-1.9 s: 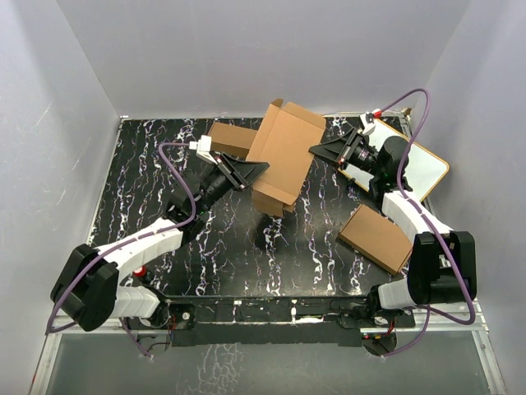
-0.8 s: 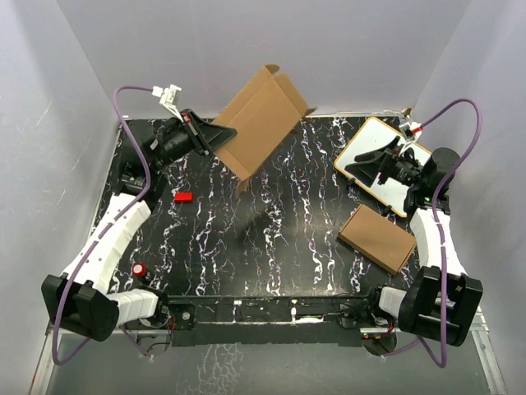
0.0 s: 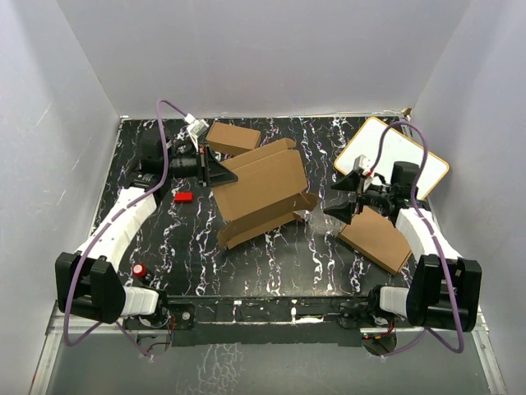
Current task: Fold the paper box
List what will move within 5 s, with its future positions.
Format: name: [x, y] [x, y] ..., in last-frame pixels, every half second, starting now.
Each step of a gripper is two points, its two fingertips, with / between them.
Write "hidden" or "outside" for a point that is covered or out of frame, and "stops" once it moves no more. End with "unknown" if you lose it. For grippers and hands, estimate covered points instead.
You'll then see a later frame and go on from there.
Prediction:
open brown cardboard box: [263, 193] [260, 197] [260, 195] [260, 195] [257, 196] [256, 196] [256, 197] stops
robot's right gripper: [323, 209]/[330, 186] [306, 208]/[311, 192] [306, 198]/[307, 196] [304, 196]/[305, 194] [301, 197]/[302, 195] [297, 209]/[301, 199] [309, 197]/[315, 182] [304, 189]/[307, 185] [294, 206]/[296, 197] [290, 212]/[291, 202] [287, 210]/[288, 200]

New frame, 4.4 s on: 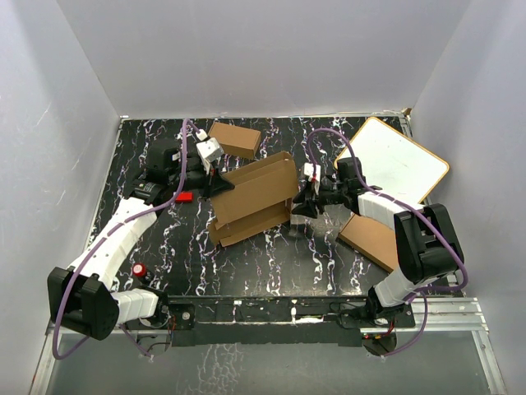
open brown cardboard box: [254, 198] [253, 198] [252, 198] [251, 198] [250, 198] [254, 199] [265, 210] [270, 216] [274, 222] stops
robot's left gripper: [234, 185]/[234, 186] [234, 185]/[235, 186] [234, 185]/[235, 186] [234, 184]/[234, 185] [234, 183]/[234, 184] [233, 178]/[238, 182] [231, 176]/[242, 179] [234, 188]/[244, 186] [239, 200]/[242, 199] stops
robot's right gripper: [291, 211]/[292, 202] [287, 210]/[289, 201] [284, 209]/[286, 200] [281, 206]/[284, 198] [281, 202]/[283, 198] [282, 198]/[283, 195] [294, 197]/[295, 195] [306, 203]/[307, 201] [305, 206]/[306, 204] [305, 210]/[307, 208] [305, 213]/[307, 209]

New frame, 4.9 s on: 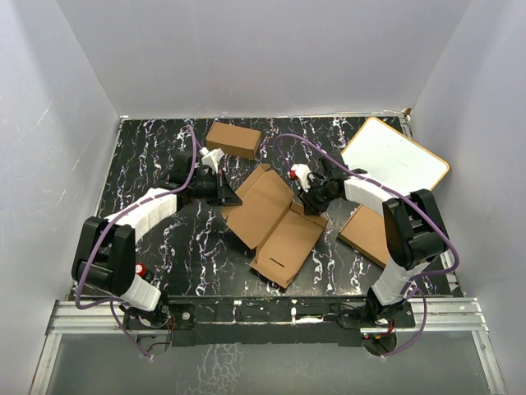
open brown cardboard box: [275, 225] [274, 223] [273, 220] [273, 220] [273, 216] [273, 205] [281, 209] [286, 220] [286, 220] [289, 219] [293, 216]
robot's left gripper: [241, 202]/[242, 202] [241, 200]/[242, 200] [242, 199]/[242, 199] [242, 199]/[242, 199] [242, 197]/[242, 197] [245, 180]/[246, 181] [260, 183]/[260, 184] [265, 186]/[266, 186] [268, 187]/[268, 188] [243, 179]/[254, 192] [225, 219]/[236, 220]
robot's right gripper: [305, 213]/[307, 209] [305, 214]/[308, 209] [305, 207]/[306, 206] [305, 207]/[306, 204] [306, 212]/[312, 203] [314, 205]/[323, 189] [320, 190]/[328, 169] [311, 187]/[315, 168] [305, 189]/[305, 188] [313, 194]/[313, 193] [322, 193]/[322, 191]

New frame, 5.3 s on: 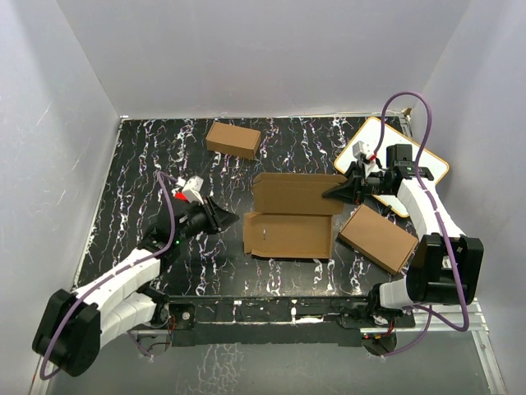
robot's left gripper: [236, 216]/[238, 216] [248, 214]/[248, 213] [259, 218]/[260, 218] [266, 219]/[268, 219] [268, 214]/[270, 214] [250, 227]/[255, 227] [248, 264]/[253, 260] [250, 257]/[257, 254] [258, 249]/[262, 247] [271, 251]/[274, 250] [266, 249]/[272, 248]

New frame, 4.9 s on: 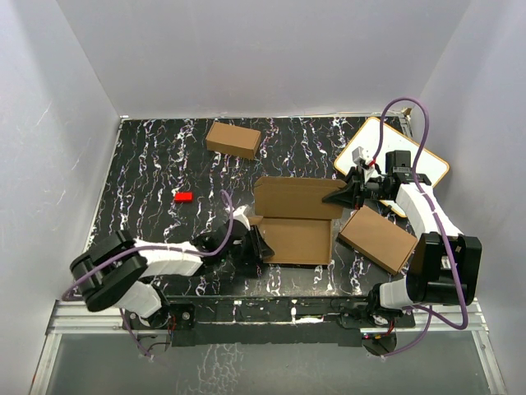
robot's left gripper: [268, 253]/[273, 252] [243, 245]/[256, 244] [228, 239]/[244, 236] [246, 238]/[247, 238] [251, 238]/[252, 238] [257, 232]/[258, 232] [259, 233]/[261, 233] [259, 231]/[268, 230] [248, 228]/[255, 223] [237, 228]/[239, 227] [254, 236]/[256, 235]

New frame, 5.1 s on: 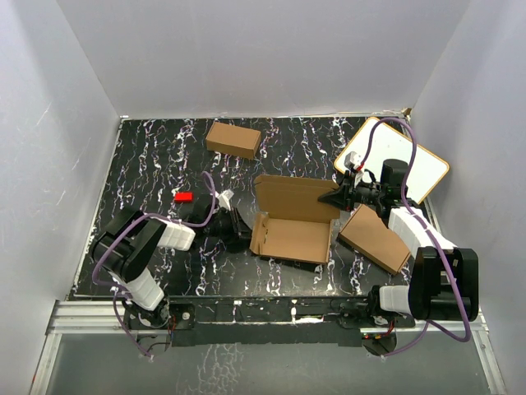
robot's left gripper: [255, 237]/[257, 236] [258, 239]/[263, 237] [262, 234]/[267, 232] [264, 237]/[269, 235] [263, 238]/[269, 236] [264, 234]/[265, 234] [258, 228]/[260, 228] [258, 230]/[262, 230] [256, 228]/[263, 228] [257, 227]/[262, 226] [259, 225]/[260, 225]

